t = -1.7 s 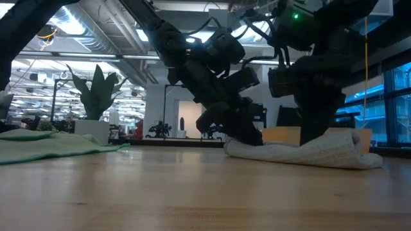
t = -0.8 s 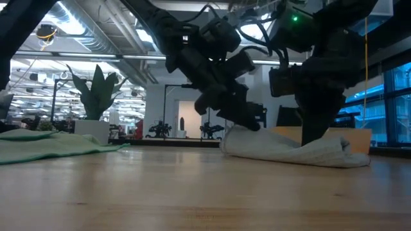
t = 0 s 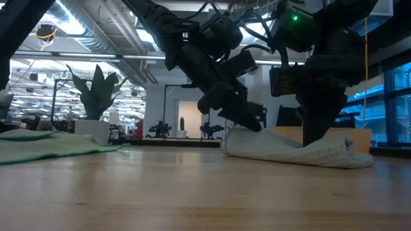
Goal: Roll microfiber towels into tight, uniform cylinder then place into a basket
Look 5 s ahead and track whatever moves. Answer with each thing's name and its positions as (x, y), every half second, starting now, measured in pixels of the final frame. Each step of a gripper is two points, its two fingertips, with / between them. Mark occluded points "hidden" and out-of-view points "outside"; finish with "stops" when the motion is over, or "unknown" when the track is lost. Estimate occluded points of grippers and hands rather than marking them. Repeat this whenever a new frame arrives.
robot's left gripper: (259, 128)/(259, 128) (262, 126)/(262, 127) (256, 116)/(256, 116) (247, 141)/(247, 141) (242, 150)/(242, 150) (245, 150)/(245, 150) (248, 140)/(248, 140) (234, 113)/(234, 113) (213, 92)/(213, 92) (207, 82)/(207, 82) (204, 83)/(204, 83)
robot's right gripper: (309, 150)/(308, 153) (309, 150)/(307, 152) (310, 150)/(308, 152) (313, 151)/(311, 153) (334, 158)/(329, 158) (315, 150)/(310, 149) (302, 105)/(297, 106) (319, 90)/(314, 92) (341, 89)/(338, 93) (347, 103)/(339, 106) (342, 135)/(320, 134)

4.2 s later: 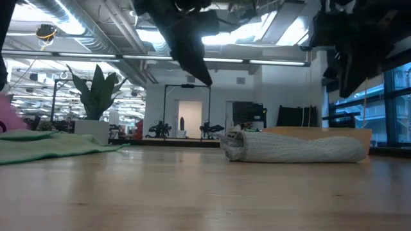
white waffle towel: (294, 148) (292, 148) (291, 148) (287, 148) (285, 148) (301, 145) (306, 140) (305, 136) (299, 141) (306, 146) (308, 147)
robot's left gripper: (209, 84)/(209, 84) (207, 82)/(207, 82) (203, 84)/(204, 84) (203, 84)/(203, 84) (203, 83)/(203, 83) (202, 84)/(202, 83) (202, 84)/(202, 83) (199, 91)/(199, 91) (200, 87)/(199, 87) (210, 88)/(210, 88) (241, 127)/(240, 127)
robot's right gripper: (351, 92)/(346, 96) (339, 107)/(325, 110) (341, 154)/(319, 150) (324, 165)/(312, 161) (312, 162)/(312, 162) (328, 146)/(328, 146) (321, 112)/(321, 113) (310, 109)/(310, 110) (306, 133)/(306, 133) (316, 153)/(317, 153) (315, 153)/(315, 153)

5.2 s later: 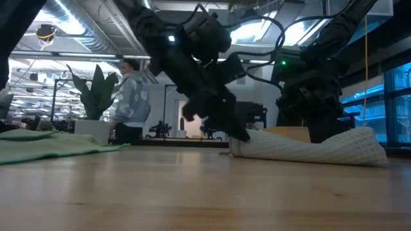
robot's left gripper: (248, 137)/(248, 138) (251, 148)/(251, 148) (250, 157)/(250, 157) stops
robot's right gripper: (317, 153)/(317, 153) (315, 152)/(315, 153) (316, 146)/(319, 150) (297, 121)/(304, 131) (313, 100)/(312, 112) (330, 110)/(331, 119) (329, 106)/(331, 123) (334, 107)/(340, 125) (331, 109)/(338, 121) (332, 140)/(336, 148) (333, 150)/(336, 160)

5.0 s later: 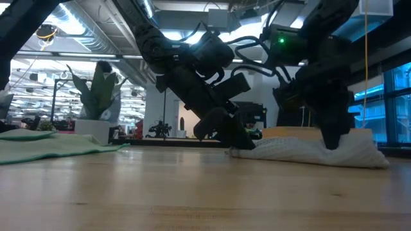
white waffle towel: (310, 151) (309, 151) (306, 151) (304, 150) (297, 142) (283, 119) (290, 97) (300, 105) (311, 116) (306, 123) (295, 130)
robot's left gripper: (250, 156)/(250, 157) (250, 156)/(250, 157) (254, 153)/(254, 153) (233, 137)/(233, 137) (207, 109)/(207, 109) (206, 77)/(206, 77) stops
robot's right gripper: (333, 150)/(336, 160) (334, 161)/(337, 168) (334, 168)/(335, 169) (333, 167)/(334, 167) (316, 142)/(316, 142) (298, 105)/(298, 106) (299, 81)/(299, 81) (316, 90)/(317, 90) (327, 107)/(328, 106) (318, 110)/(319, 109) (303, 122)/(304, 121)

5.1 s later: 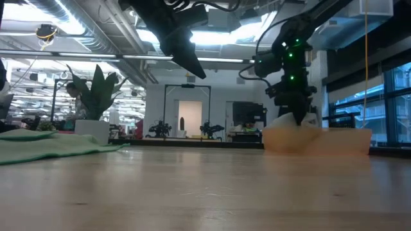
white waffle towel: (292, 132) (290, 133) (287, 135) (285, 137) (285, 137) (285, 137) stops
robot's right gripper: (300, 125)/(301, 124) (288, 131)/(289, 130) (284, 131)/(287, 130) (278, 112)/(283, 111) (284, 127)/(290, 126) (273, 137)/(278, 137) (274, 123)/(280, 124) (282, 130)/(288, 132) (280, 129)/(286, 131) (263, 122)/(268, 122) (263, 139)/(268, 139)

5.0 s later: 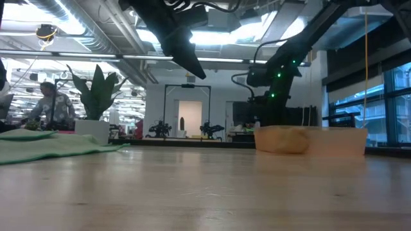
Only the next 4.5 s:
robot's left gripper: (204, 78)/(204, 78) (204, 78)/(204, 78) (204, 78)/(204, 78) (204, 78)/(204, 78) (203, 79)/(203, 79) (180, 71)/(180, 71) (168, 69)/(168, 69) stops
robot's right gripper: (263, 139)/(268, 139) (265, 115)/(271, 116) (287, 134)/(294, 136) (282, 138)/(289, 140) (266, 90)/(272, 94) (265, 73)/(269, 77) (272, 112)/(280, 114) (276, 143)/(283, 144) (275, 137)/(282, 139) (284, 138)/(291, 138)

